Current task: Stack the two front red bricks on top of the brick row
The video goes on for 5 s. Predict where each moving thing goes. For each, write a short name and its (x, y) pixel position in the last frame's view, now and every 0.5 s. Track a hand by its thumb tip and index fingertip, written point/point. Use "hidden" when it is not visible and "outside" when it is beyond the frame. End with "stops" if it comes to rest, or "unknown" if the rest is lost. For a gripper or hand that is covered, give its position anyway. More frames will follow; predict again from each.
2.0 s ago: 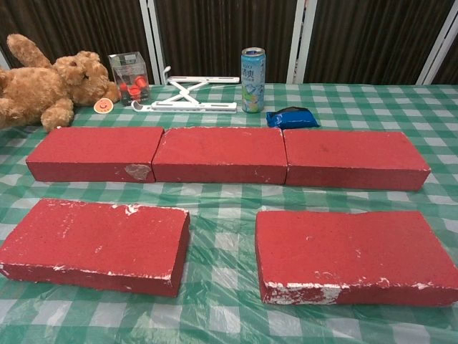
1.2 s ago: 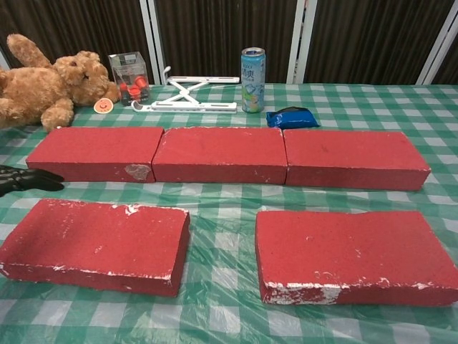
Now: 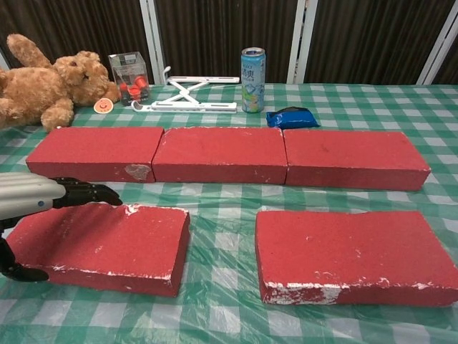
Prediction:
red brick with chipped edges: (97, 247) (97, 247) (96, 246) (96, 230) (97, 185) (127, 122) (151, 121) (155, 130) (154, 133) stops
left robot hand: (49, 277)/(122, 204) (49, 274)/(122, 207) (48, 275)/(120, 204) (48, 261)/(118, 188) (50, 217)/(115, 143) (94, 144)/(143, 90) (123, 140)/(164, 92) (127, 147)/(168, 100) (126, 151)/(167, 105) (125, 153)/(166, 107) (124, 150)/(165, 108)

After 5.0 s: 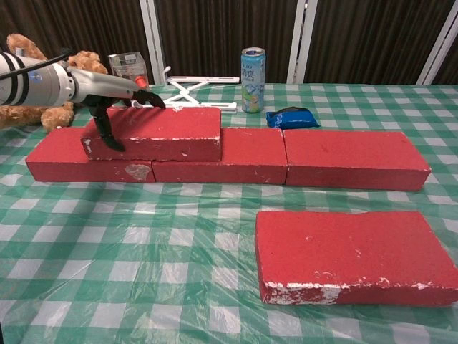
red brick with white worn corner: (354, 258) (354, 258) (354, 258) (354, 258) (354, 258) (354, 257) (344, 239) (335, 115) (337, 105) (323, 124) (311, 129)
left robot hand: (124, 150)/(165, 108) (124, 152)/(166, 110) (125, 149)/(167, 106) (46, 158)/(97, 96) outside outside outside outside outside outside outside
right robot hand: outside outside outside (457, 244)/(448, 159) (426, 300)/(358, 188) (381, 301)/(331, 209) (369, 281)/(327, 191) (357, 150)/(330, 74) (354, 131)/(330, 71) (339, 147)/(313, 93) (327, 152)/(301, 100)

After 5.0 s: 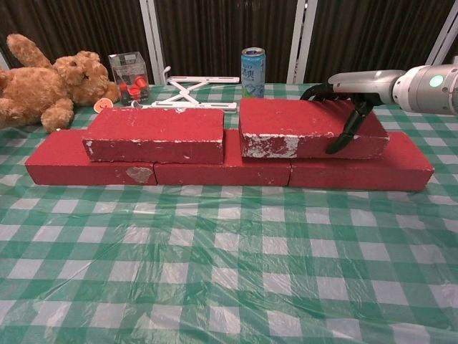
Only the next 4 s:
red brick with white worn corner: (311, 129) (301, 133) (299, 136) (299, 136) (299, 136) (299, 136) (298, 136) (292, 137) (290, 138)
right robot hand: (327, 152)/(301, 100) (315, 156)/(291, 104) (313, 159)/(288, 105) (317, 155)/(291, 101) (341, 138)/(318, 82) (381, 127)/(375, 106) (368, 148)/(367, 132) (358, 154)/(358, 132) (364, 153)/(359, 134)

